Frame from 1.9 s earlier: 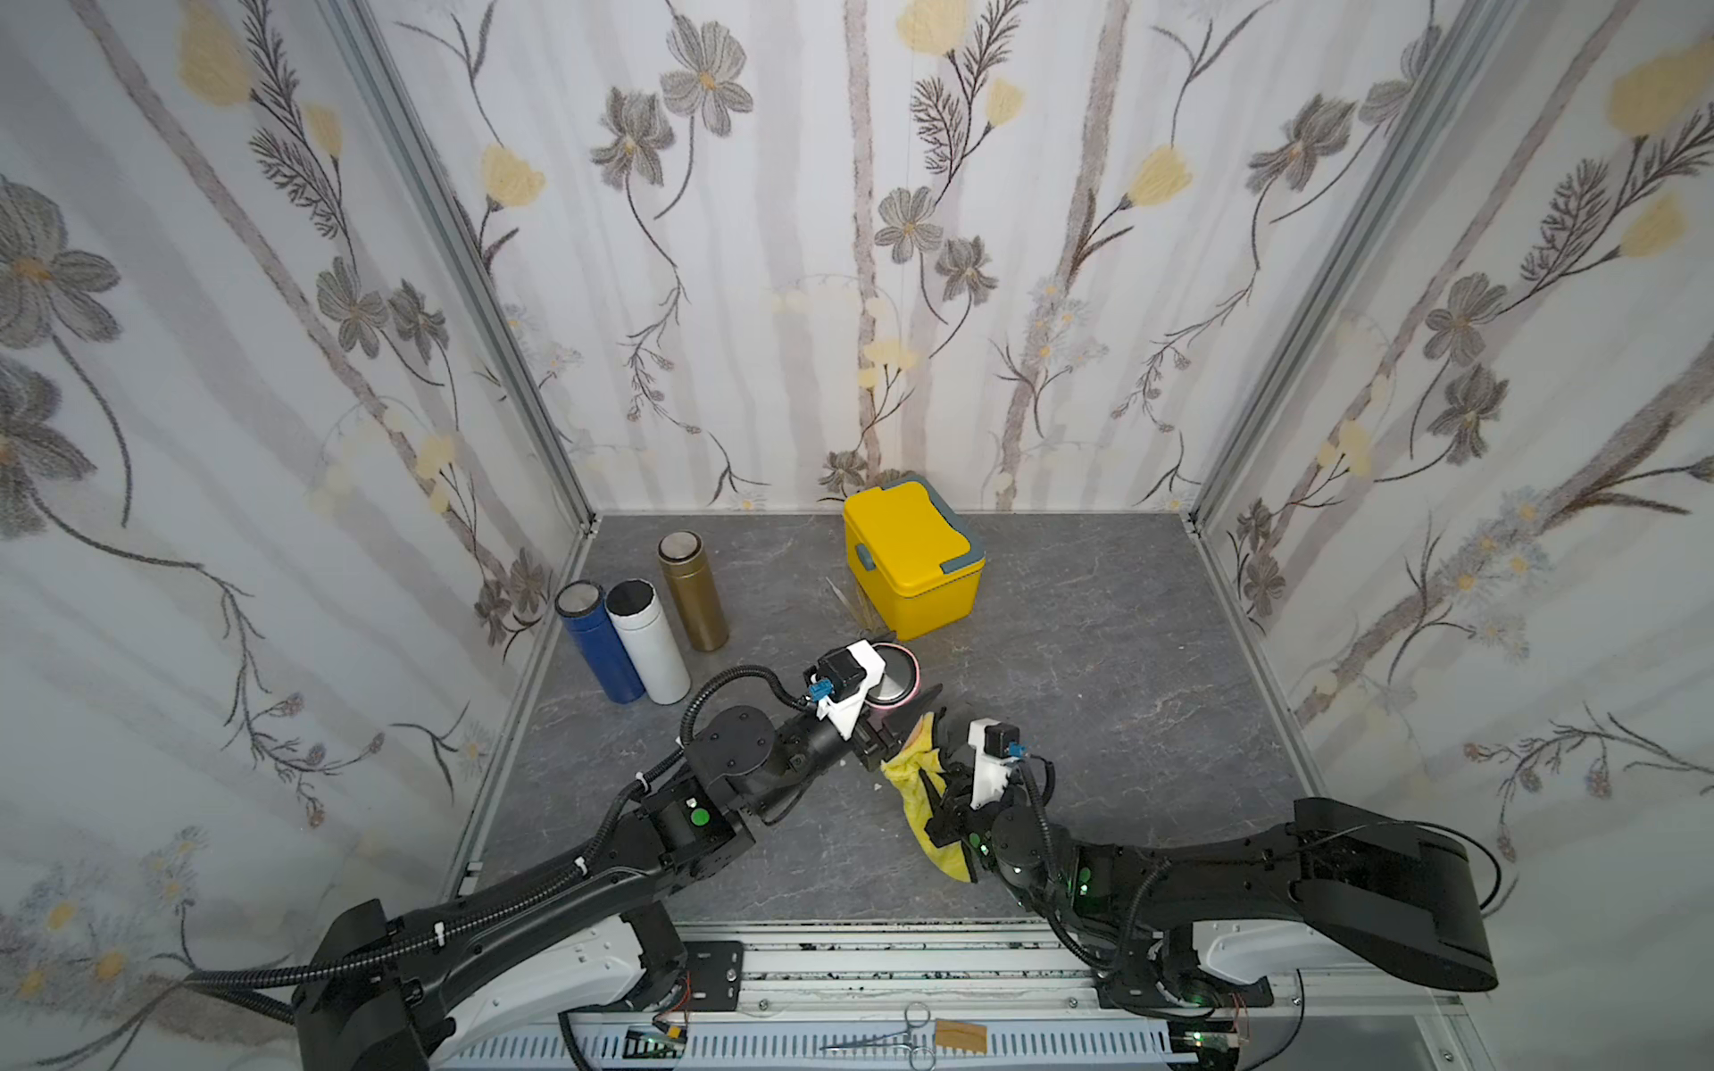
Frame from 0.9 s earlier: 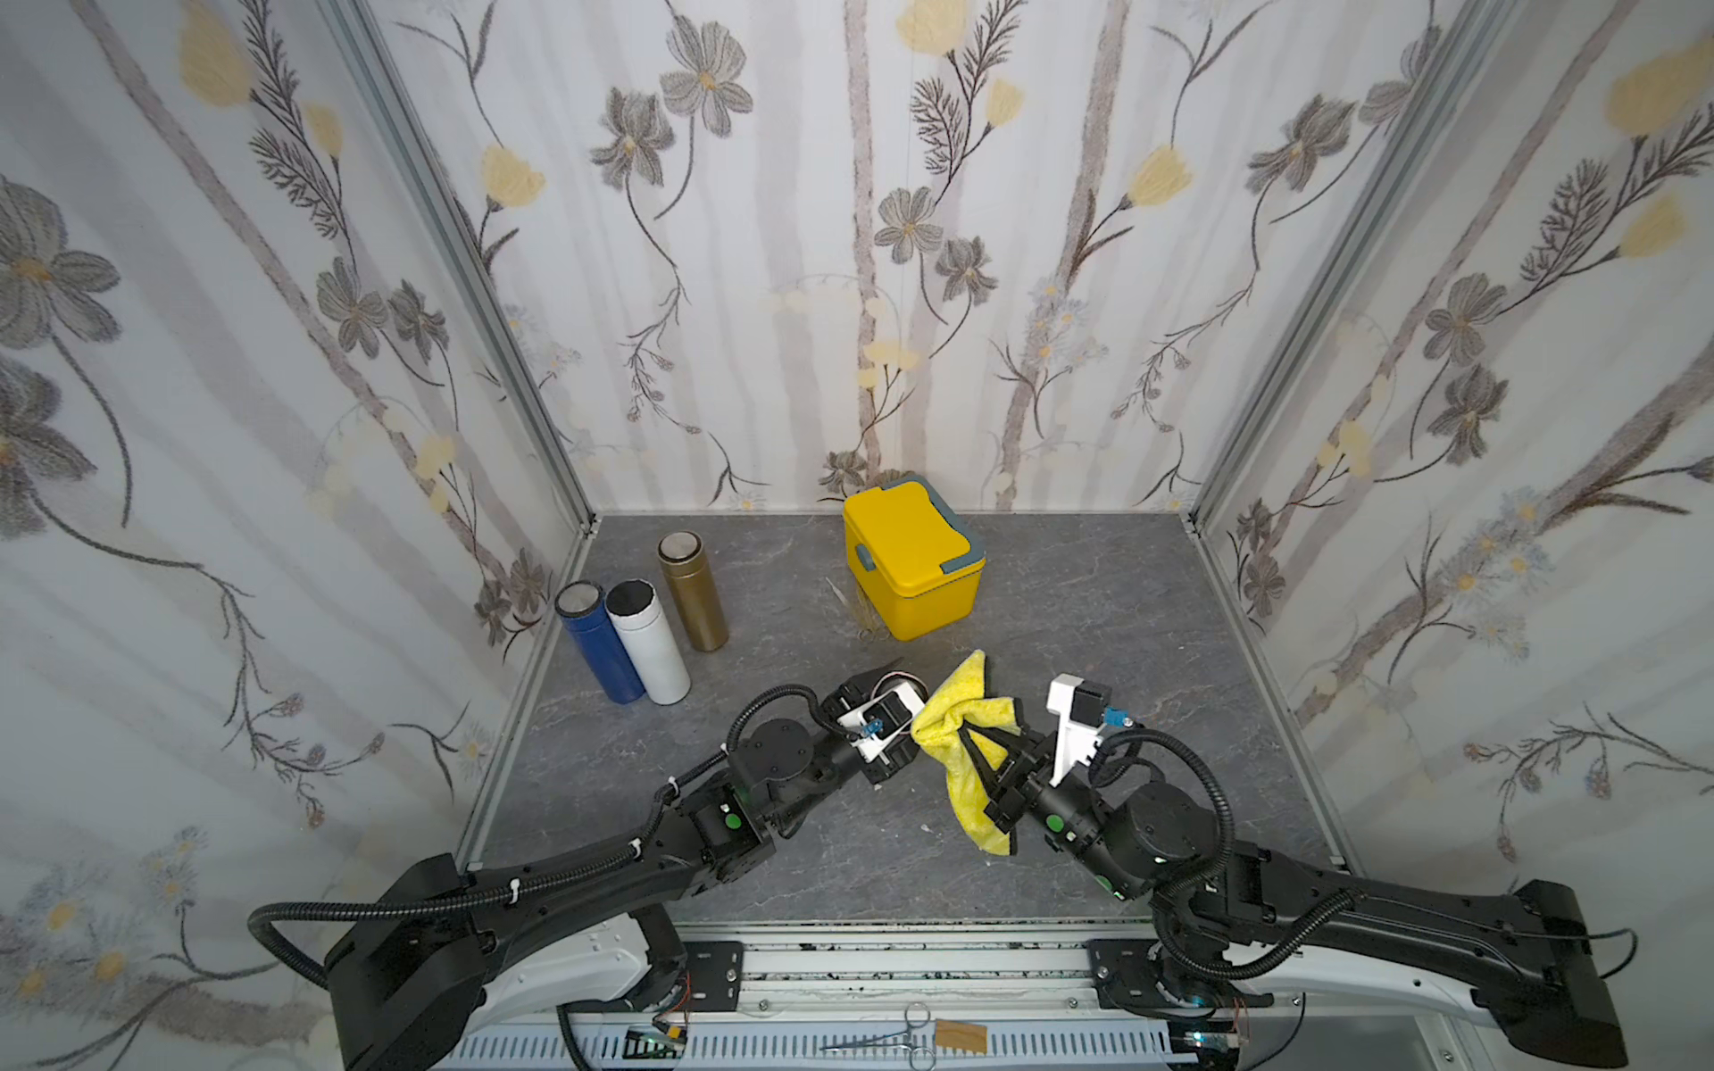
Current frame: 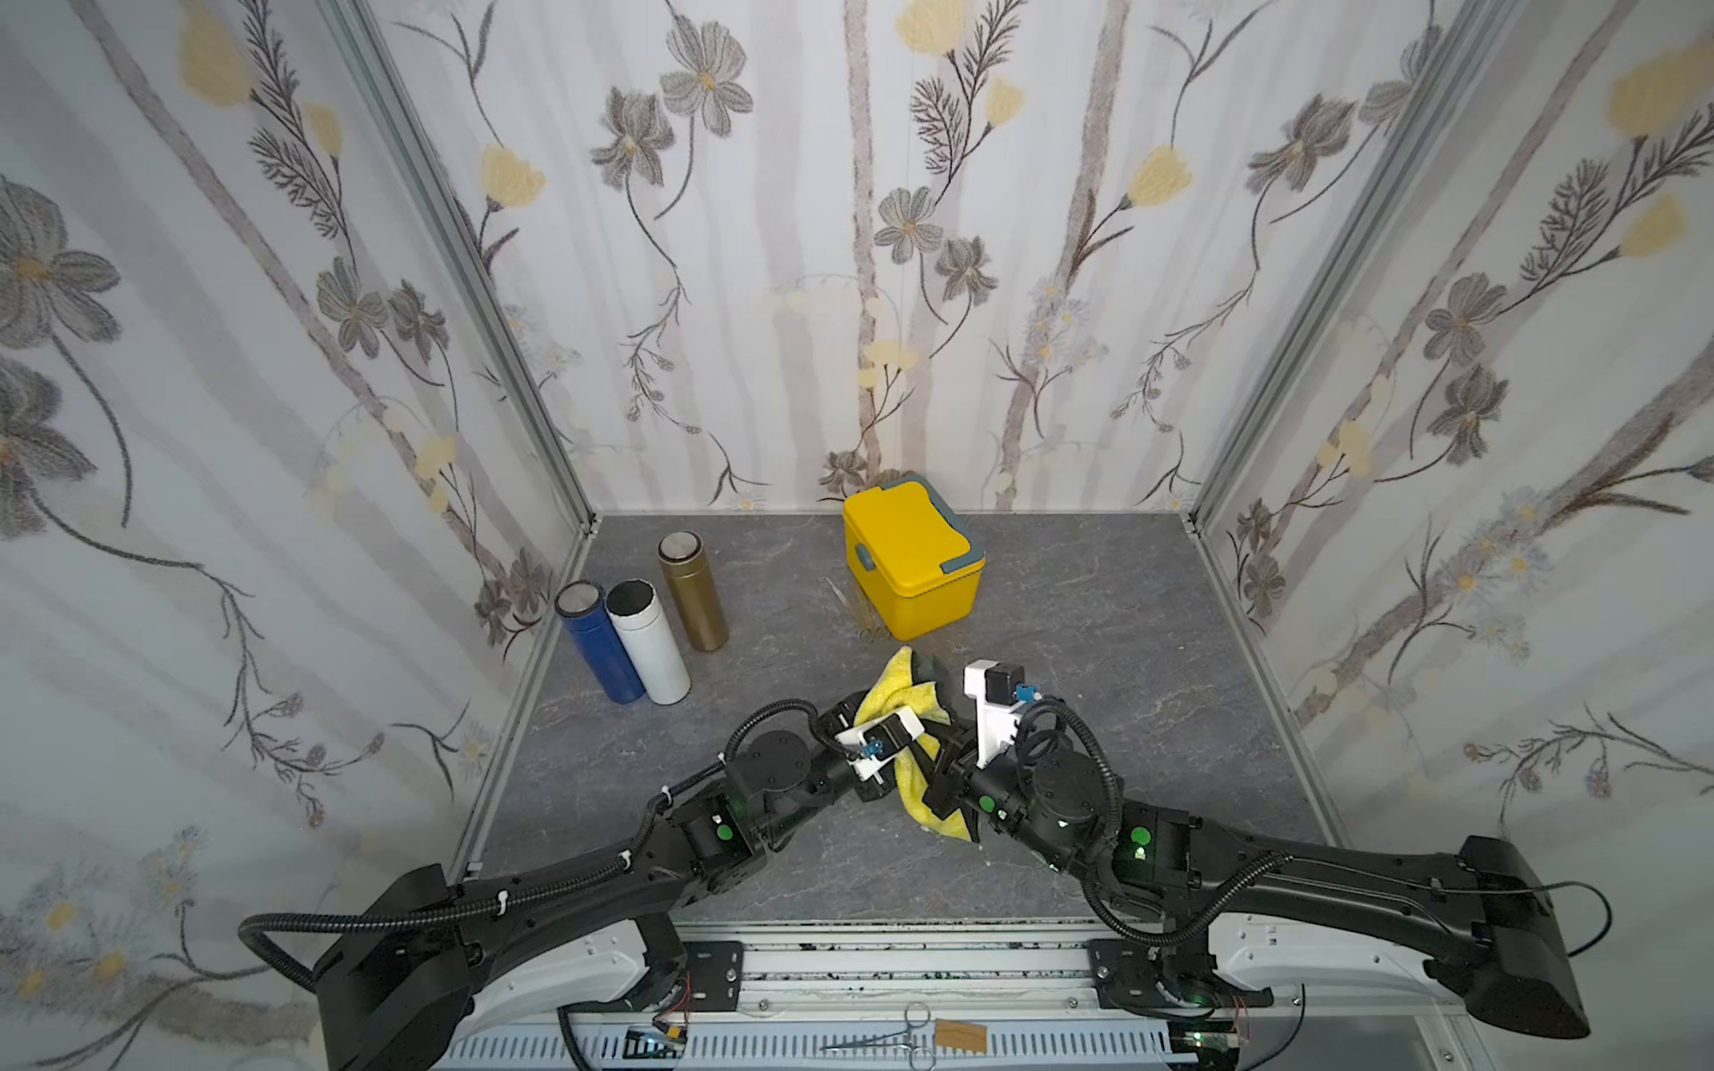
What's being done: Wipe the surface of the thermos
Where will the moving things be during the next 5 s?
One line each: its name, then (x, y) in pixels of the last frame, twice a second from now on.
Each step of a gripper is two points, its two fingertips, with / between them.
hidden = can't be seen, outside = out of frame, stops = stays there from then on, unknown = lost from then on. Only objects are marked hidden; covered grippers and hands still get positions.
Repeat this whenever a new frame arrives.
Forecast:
pink thermos: hidden hidden hidden hidden hidden hidden (876, 750) (874, 748) (867, 728) (833, 700) (800, 692)
yellow cloth: (916, 742) (916, 744) (933, 736) (933, 734) (931, 734) (930, 734) (932, 731) (933, 727) (954, 737) (952, 768) (901, 802)
robot's left gripper: (905, 686)/(934, 732) (907, 685)/(936, 730) (917, 701)/(942, 751) (916, 699)/(942, 748) (911, 692)/(938, 739) (917, 700)/(943, 748) (922, 704)/(946, 754) (910, 688)/(939, 734) (901, 693)/(930, 740) (795, 605)/(843, 623) (749, 626)/(791, 632)
robot's right gripper: (895, 722)/(899, 720) (898, 727)/(902, 725) (922, 713)/(925, 712) (913, 712)/(916, 710) (913, 715)/(916, 713) (915, 713)/(919, 712) (920, 709)/(923, 707) (918, 707)/(921, 705) (923, 705)/(926, 704) (964, 732)/(968, 732) (878, 778)/(882, 776)

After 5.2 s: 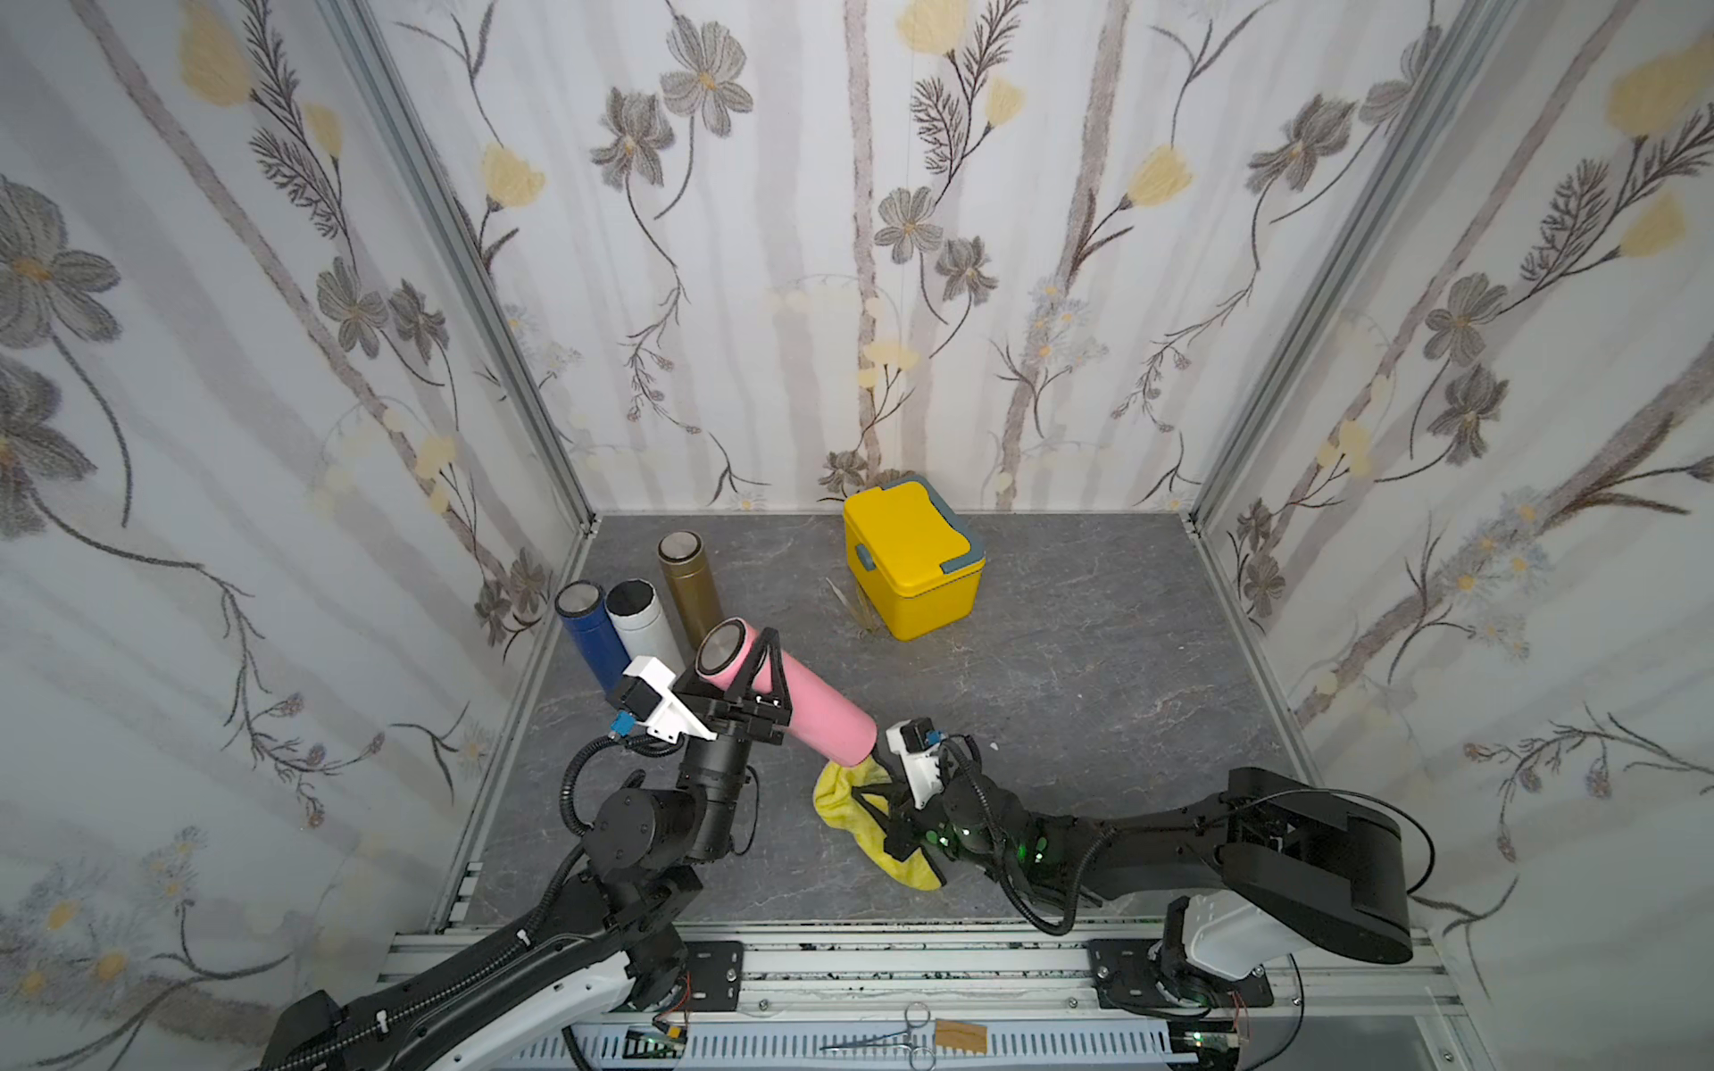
yellow cloth: (876, 814) (868, 779) (867, 796) (860, 800) (847, 797) (848, 792) (856, 789) (846, 792) (844, 793) (839, 799) (897, 779)
robot's right gripper: (855, 790)/(858, 788) (848, 754)/(851, 752) (853, 761)/(856, 759) (851, 758)/(854, 755) (841, 768)/(844, 765) (828, 773)/(830, 770) (822, 775)/(825, 772) (813, 781)/(816, 777) (809, 782)/(812, 778) (816, 778)/(819, 775) (880, 748)/(883, 746)

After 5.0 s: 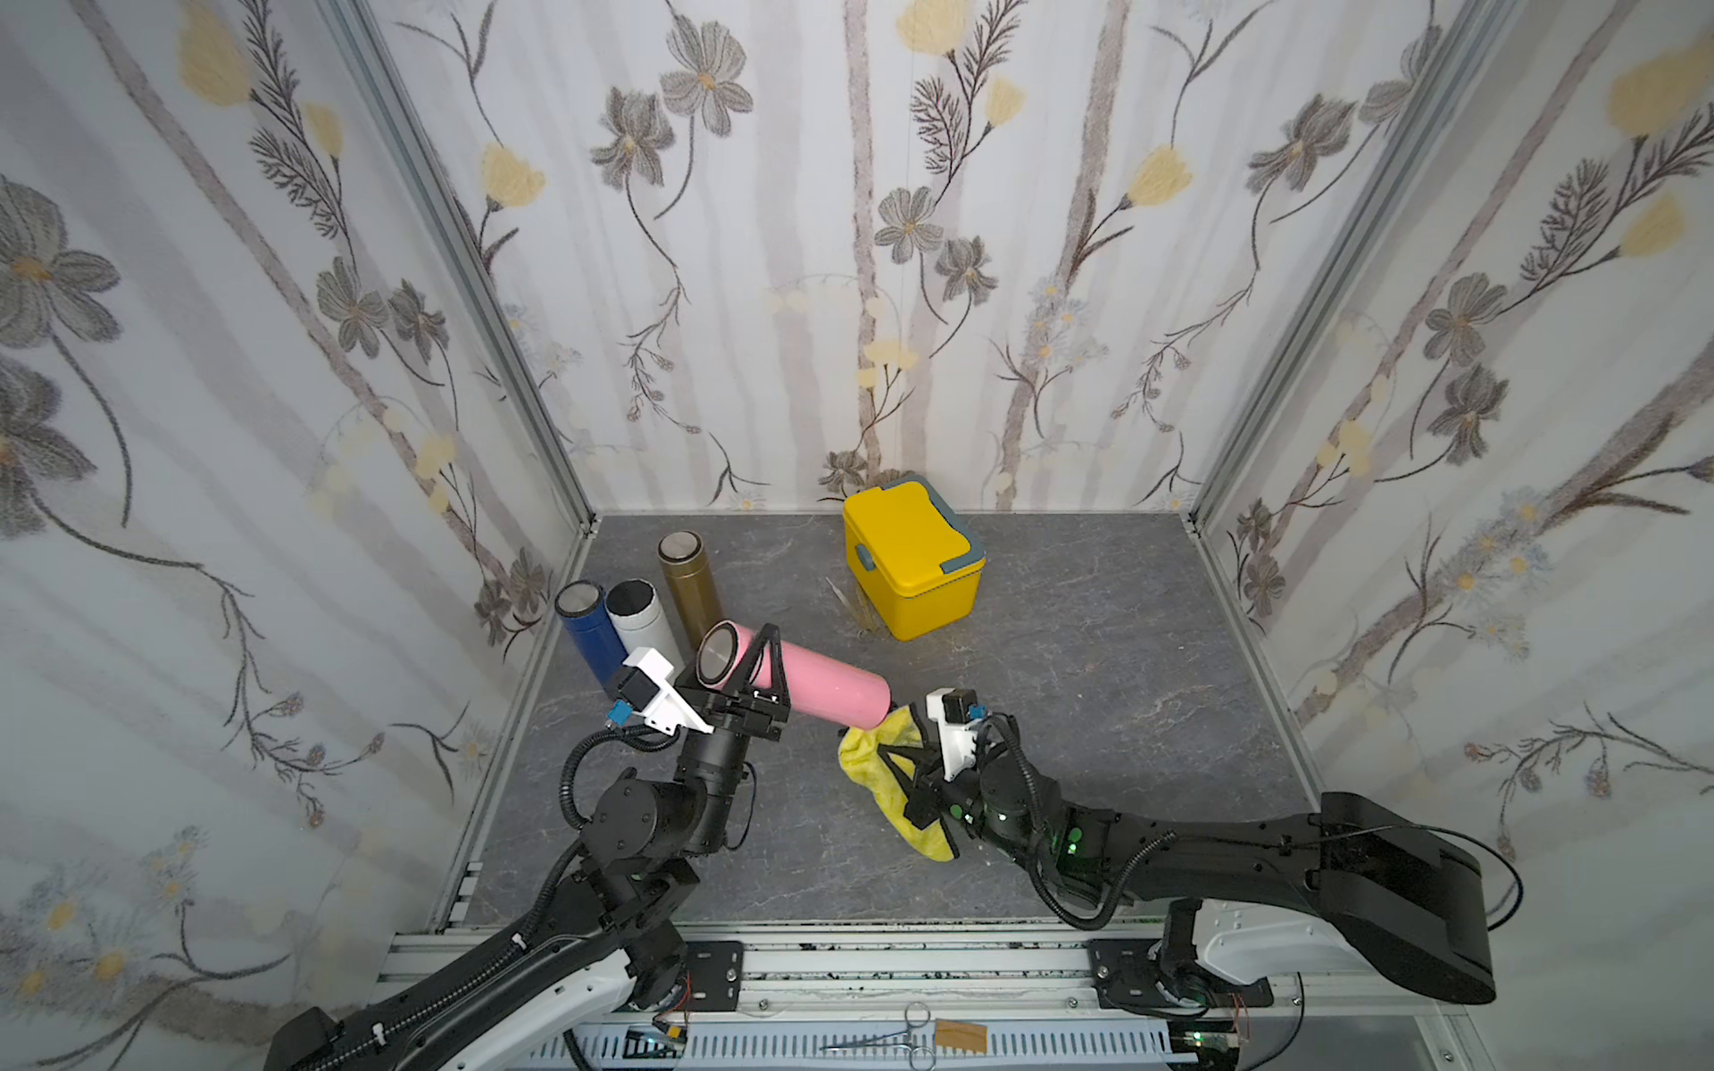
pink thermos: (795, 677) (801, 680) (798, 688) (819, 689) (885, 682) (947, 687) (975, 673) (1009, 649) (1031, 629) stops
yellow cloth: (897, 779) (889, 779) (881, 785) (960, 745) (1086, 707) (1134, 716) stops
robot's left gripper: (736, 625)/(772, 627) (741, 624)/(775, 628) (743, 622)/(776, 627) (757, 623)/(793, 627) (856, 610)/(899, 620) (939, 621)/(983, 637) (971, 607)/(1015, 621) (1003, 580)/(1047, 589) (1025, 568)/(1069, 577) (1037, 554)/(1108, 577) (954, 554)/(1034, 582)
robot's right gripper: (880, 748)/(883, 746) (868, 745)/(871, 743) (858, 755)/(861, 752) (933, 714)/(937, 712) (1097, 660)/(1102, 662) (1141, 673)/(1146, 675) stops

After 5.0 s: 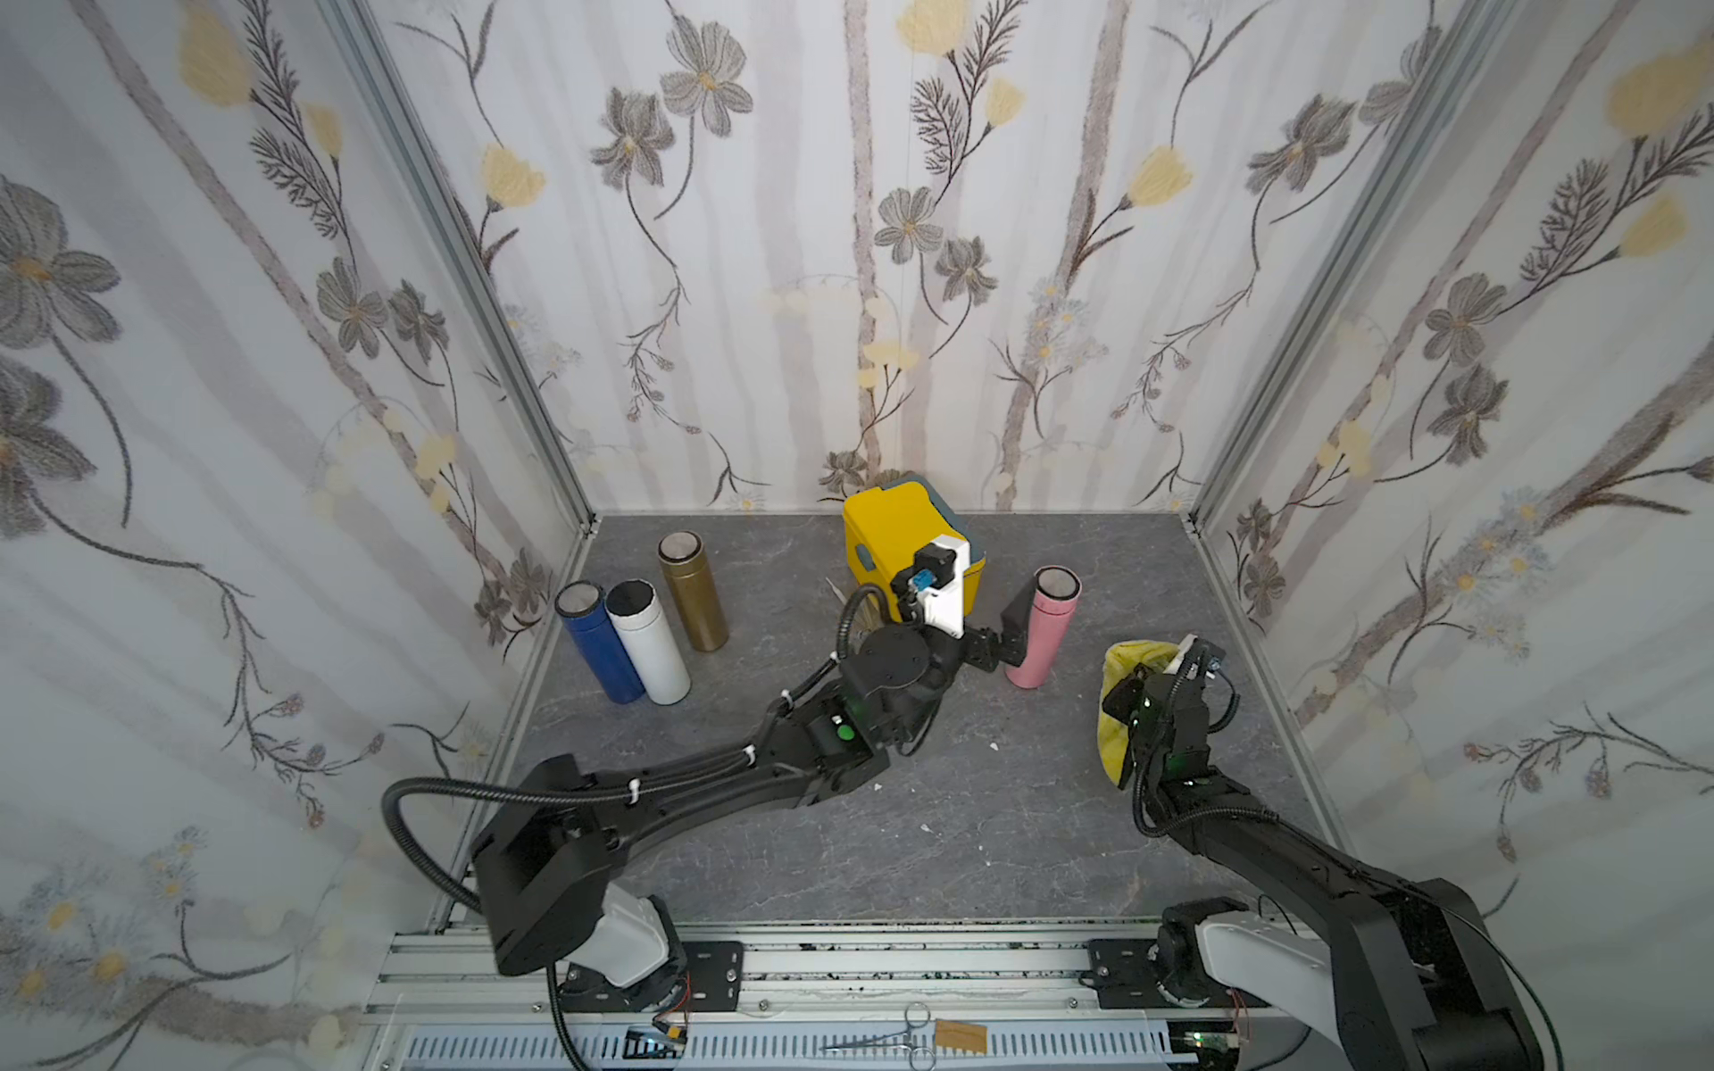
robot's left gripper: (954, 554)/(1034, 582) (803, 591)/(880, 600) (756, 594)/(826, 586) (735, 590)/(802, 567) (691, 591)/(753, 557) (675, 586)/(732, 555) (663, 574)/(718, 543) (663, 559)/(717, 529) (655, 557)/(711, 527) (655, 555)/(707, 526) (682, 542)/(721, 528)

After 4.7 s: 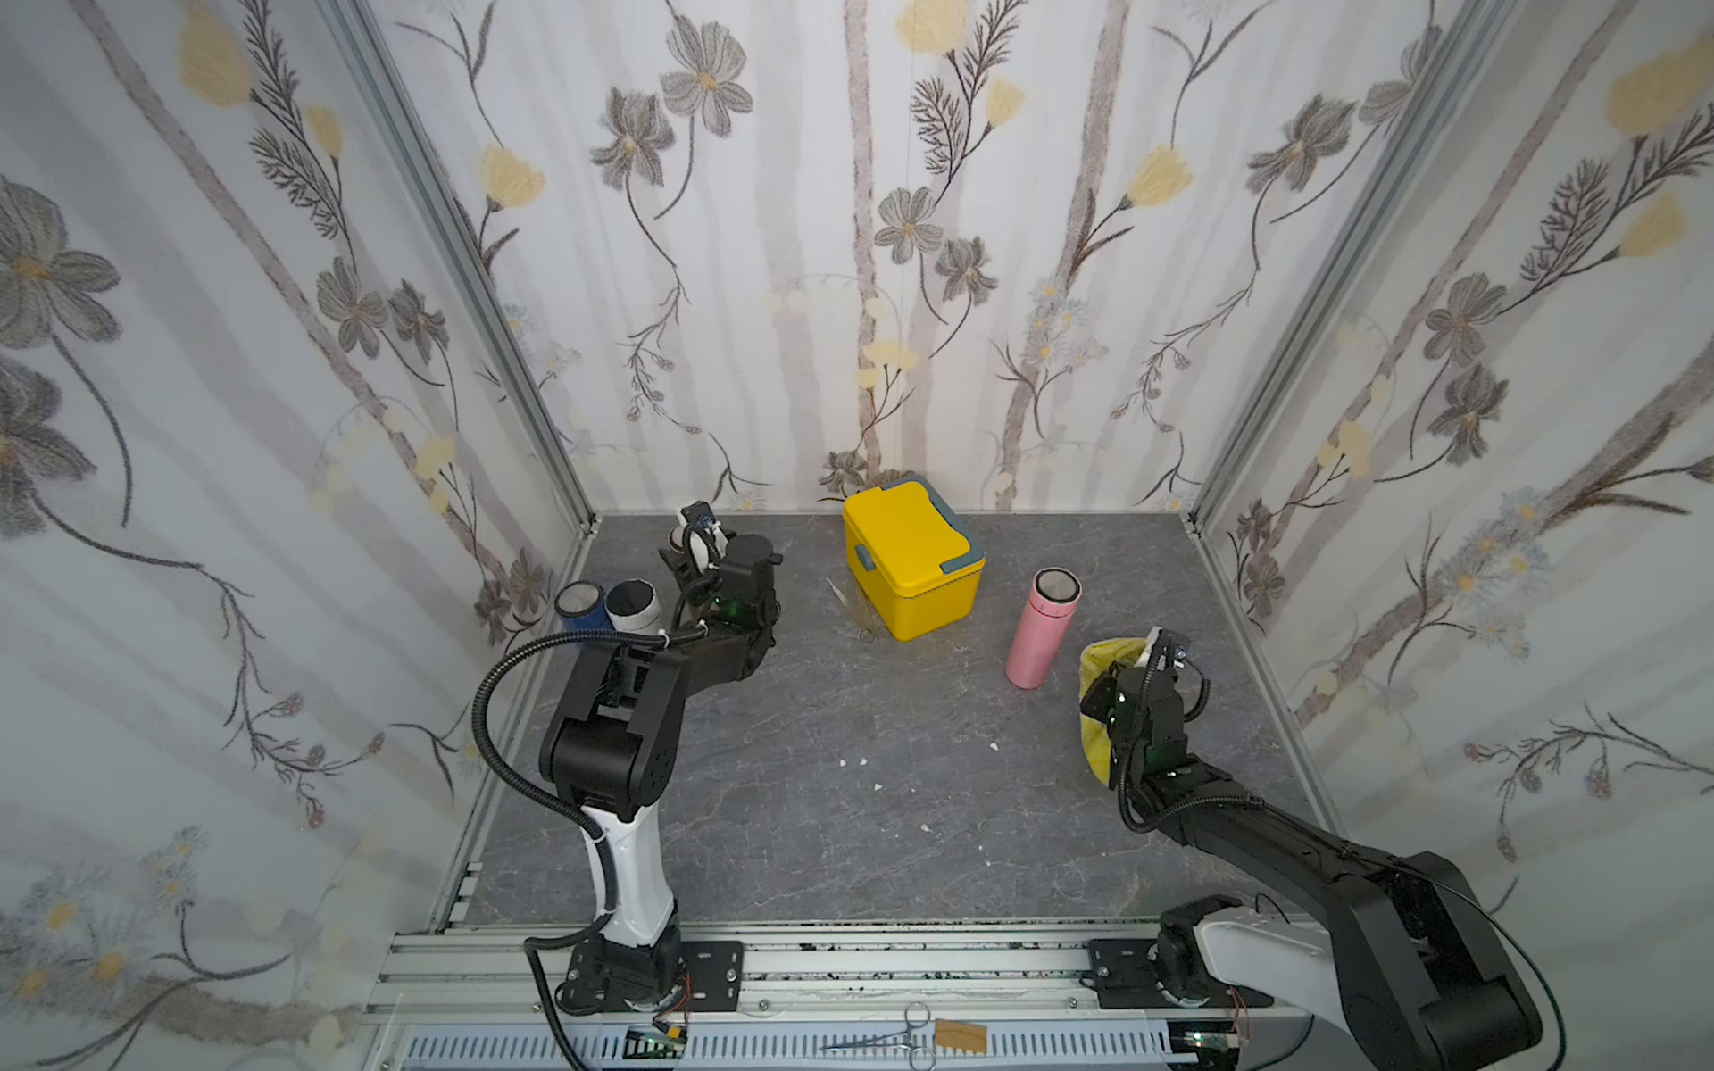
gold thermos: (699, 589) (742, 589) (830, 642) (860, 659) (866, 665) (872, 667) (874, 667) (878, 668) (884, 673) (890, 681) (893, 689)
yellow cloth: (1117, 707) (1127, 704) (1044, 688) (945, 720) (916, 745) (910, 744) (905, 739) (906, 746) (916, 769) (924, 783) (924, 787)
robot's left gripper: (669, 548)/(702, 531) (698, 547)/(740, 534) (815, 578)/(850, 584) (830, 596)/(862, 611) (862, 599)/(891, 624) (858, 595)/(888, 623) (864, 607)/(894, 636) (870, 607)/(899, 637) (878, 610)/(907, 642) (882, 614)/(909, 649) (882, 619)/(909, 658)
robot's right gripper: (1115, 665)/(1120, 667) (1127, 663)/(1131, 665) (1089, 618)/(1093, 619) (904, 719)/(908, 717) (882, 685)/(886, 683) (889, 724)/(892, 722) (909, 748)/(912, 746) (895, 739)/(898, 736) (894, 720)/(897, 717) (901, 721)/(904, 719) (902, 738)/(905, 736)

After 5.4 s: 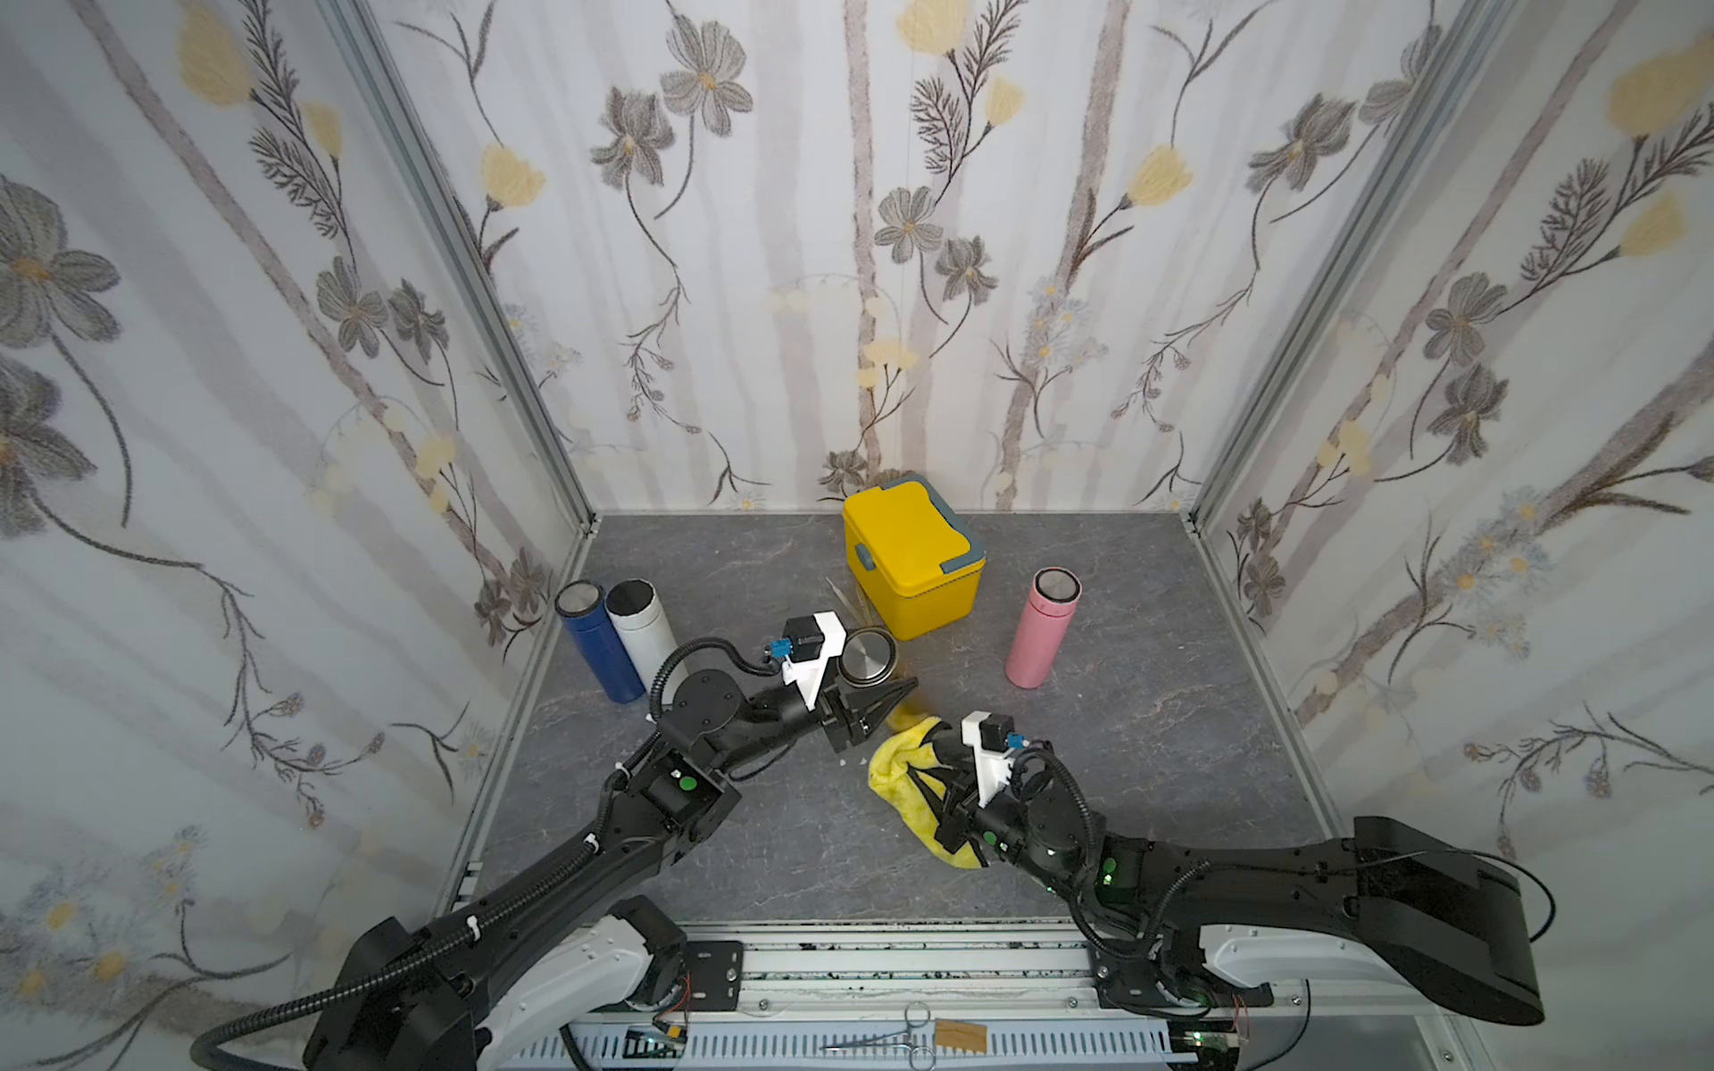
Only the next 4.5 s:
gold thermos: (895, 696) (894, 704) (897, 712) (897, 722) (896, 725) (895, 729) (895, 731) (895, 731) (895, 736) (895, 745)
yellow cloth: (924, 790) (942, 771) (961, 772) (956, 760) (955, 764) (954, 768) (952, 774) (949, 780) (949, 767) (950, 756)
robot's left gripper: (890, 638)/(915, 681) (902, 654)/(923, 701) (908, 660)/(926, 709) (914, 670)/(929, 721) (918, 678)/(931, 729) (918, 683)/(930, 737) (918, 683)/(931, 737) (919, 684)/(932, 737) (920, 684)/(932, 738) (919, 704)/(929, 761)
robot's right gripper: (908, 762)/(911, 759) (929, 731)/(932, 728) (938, 709)/(940, 707) (937, 734)/(940, 733) (929, 746)/(932, 745) (933, 704)/(935, 702) (939, 709)/(941, 707) (928, 758)/(930, 757) (930, 730)/(933, 728) (935, 715)/(937, 713)

